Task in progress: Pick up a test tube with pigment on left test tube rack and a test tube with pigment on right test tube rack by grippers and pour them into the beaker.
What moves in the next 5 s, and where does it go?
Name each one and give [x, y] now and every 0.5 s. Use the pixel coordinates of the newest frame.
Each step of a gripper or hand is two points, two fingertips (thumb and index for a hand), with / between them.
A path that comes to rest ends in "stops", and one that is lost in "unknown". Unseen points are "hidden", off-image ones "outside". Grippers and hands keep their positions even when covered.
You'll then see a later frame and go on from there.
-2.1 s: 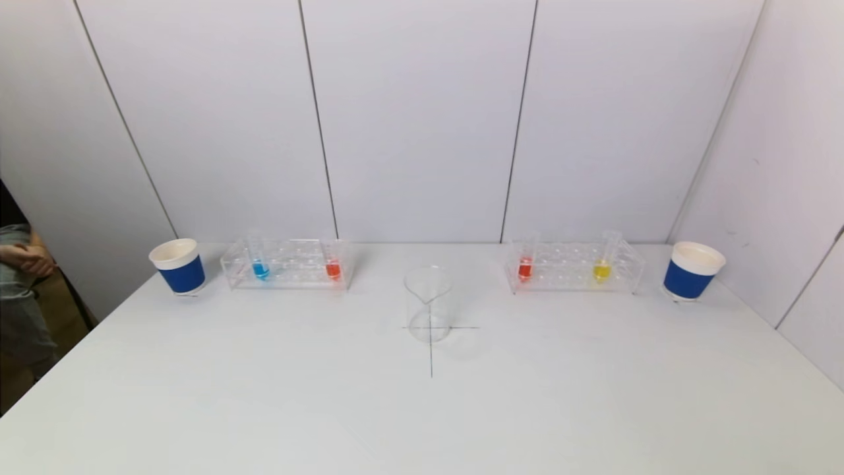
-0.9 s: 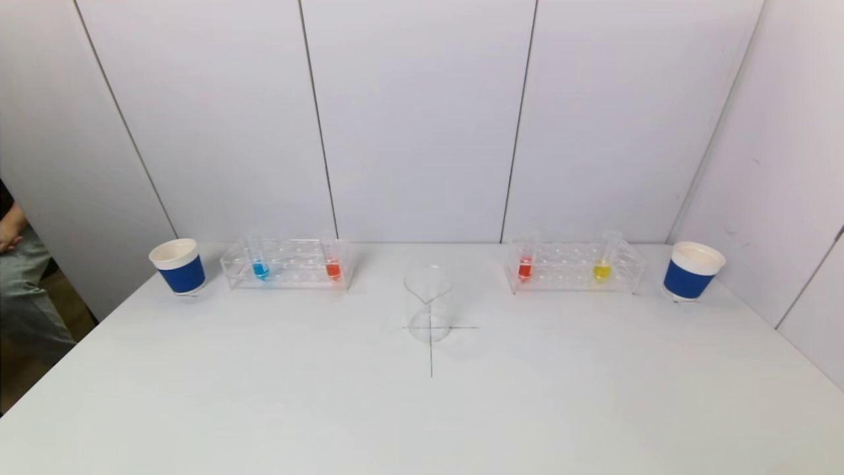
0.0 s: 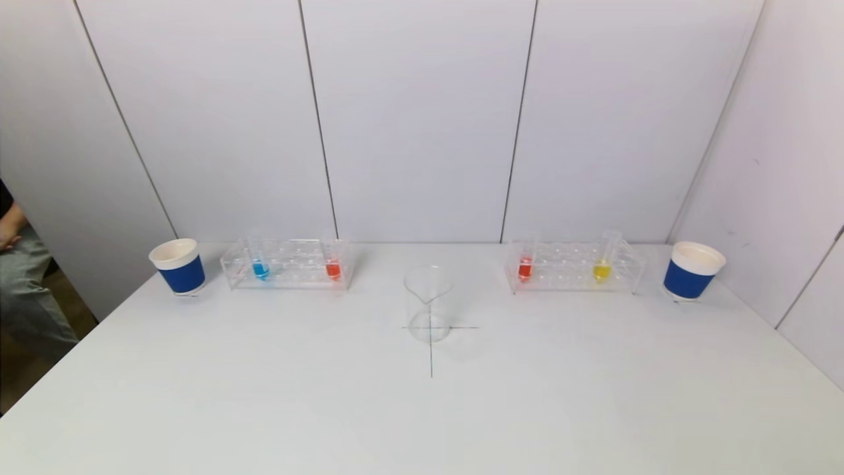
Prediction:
robot's right gripper: outside outside outside outside [764, 239]/[843, 230] [669, 245]/[738, 236] [611, 247]/[672, 237] [576, 249]/[632, 239] [552, 260]/[605, 250] [533, 255]/[583, 246] [522, 247]/[571, 241]

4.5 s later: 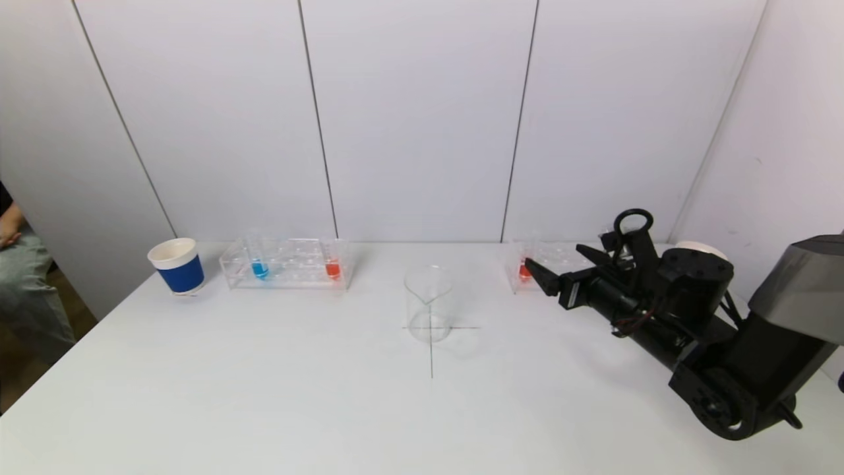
robot's right gripper: [534, 256]/[584, 246] [523, 248]/[571, 241] [517, 247]/[564, 243] [515, 242]/[561, 239] [515, 234]/[561, 231] [515, 234]/[562, 231] [515, 233]/[562, 231] [510, 235]/[557, 232] [508, 235]/[555, 232] [515, 235]/[548, 233] [525, 234]/[536, 233]

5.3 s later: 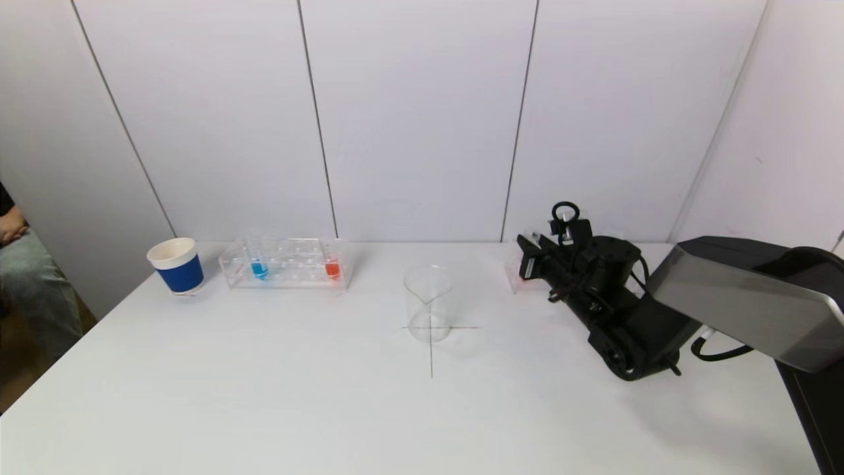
test tube with red pigment: [529, 256] [529, 251] [531, 239] [537, 222] [543, 201] [545, 174] [537, 162] [523, 167] [507, 176] [492, 194] [483, 198]
robot's right gripper: [524, 234]/[535, 233] [525, 230]/[537, 229] [529, 217]/[541, 217] [537, 200]/[549, 200] [544, 175]/[556, 175] [544, 141]/[558, 138] [524, 131]/[538, 125] [504, 141]/[518, 132] [491, 151]/[504, 140] [471, 177]/[483, 166] [459, 178]/[471, 166]

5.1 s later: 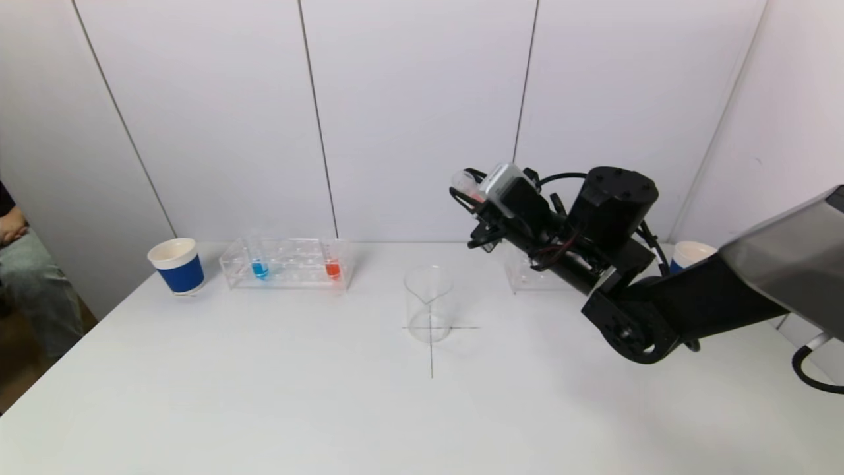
test tube with red pigment: [481, 198] [480, 212] [479, 226] [480, 235] [473, 244] [472, 243] [471, 243] [469, 244] stops
bystander's hand: [1, 231]/[1, 244] [1, 231]/[1, 244] [1, 231]/[1, 244] [1, 231]/[1, 244] [1, 230]/[1, 243] [4, 239]/[4, 255] [8, 255]/[3, 270] [8, 263]/[2, 277] [14, 268]/[2, 281] [21, 273]/[4, 284] [22, 272]/[5, 284]
robot's right gripper: [459, 182]/[470, 170] [459, 195]/[469, 183] [458, 215]/[467, 202] [458, 227]/[466, 214] [450, 239]/[457, 225] [449, 239]/[456, 226] [449, 240]/[455, 226] [448, 243]/[454, 229] [444, 241]/[449, 228] stops

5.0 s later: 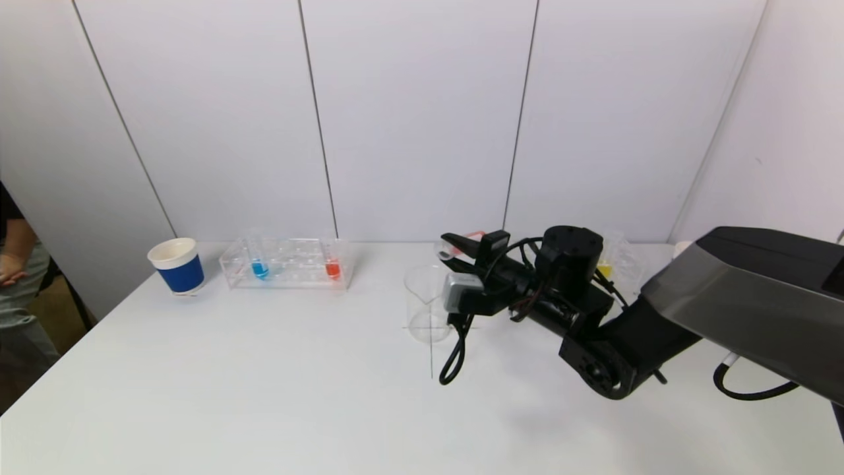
test tube with red pigment: [463, 244] [463, 242] [462, 243] [460, 244] [460, 244] [460, 244] [460, 243] [460, 243] [463, 240] [475, 228] [494, 209]
robot's right gripper: [444, 247]/[448, 234] [444, 244]/[447, 232] [443, 246]/[445, 234] [443, 249]/[444, 237] [443, 249]/[443, 238] [444, 247]/[443, 236] [444, 251]/[443, 240] [443, 250]/[442, 240] [446, 243]/[447, 231] [450, 225]/[455, 212] [471, 197]/[481, 184]

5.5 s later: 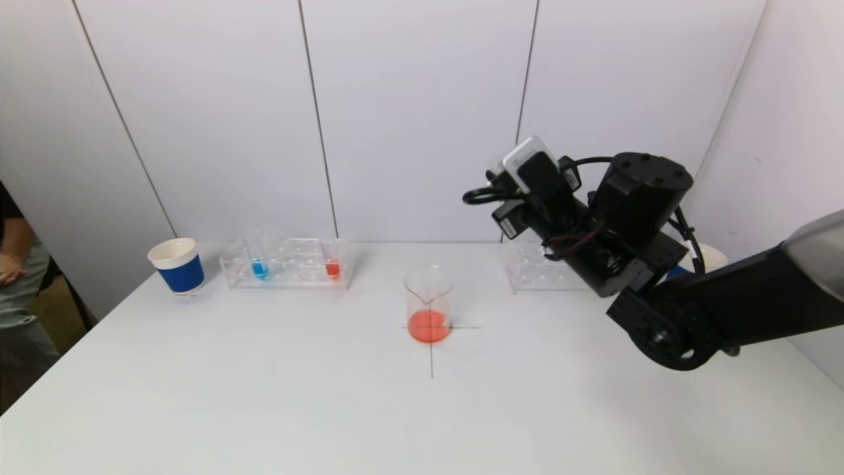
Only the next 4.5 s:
test tube with red pigment: [514, 189] [561, 149] [636, 135] [703, 139] [732, 157] [733, 178] [720, 205] [709, 227] [703, 240] [697, 252]
robot's right gripper: [502, 162]/[517, 152] [561, 119]/[578, 113] [641, 106]/[658, 103] [707, 107]/[724, 107] [737, 130]/[754, 131] [734, 153]/[750, 155] [719, 181]/[734, 183] [710, 206]/[725, 208] [703, 223]/[718, 225] [702, 227]/[716, 229]

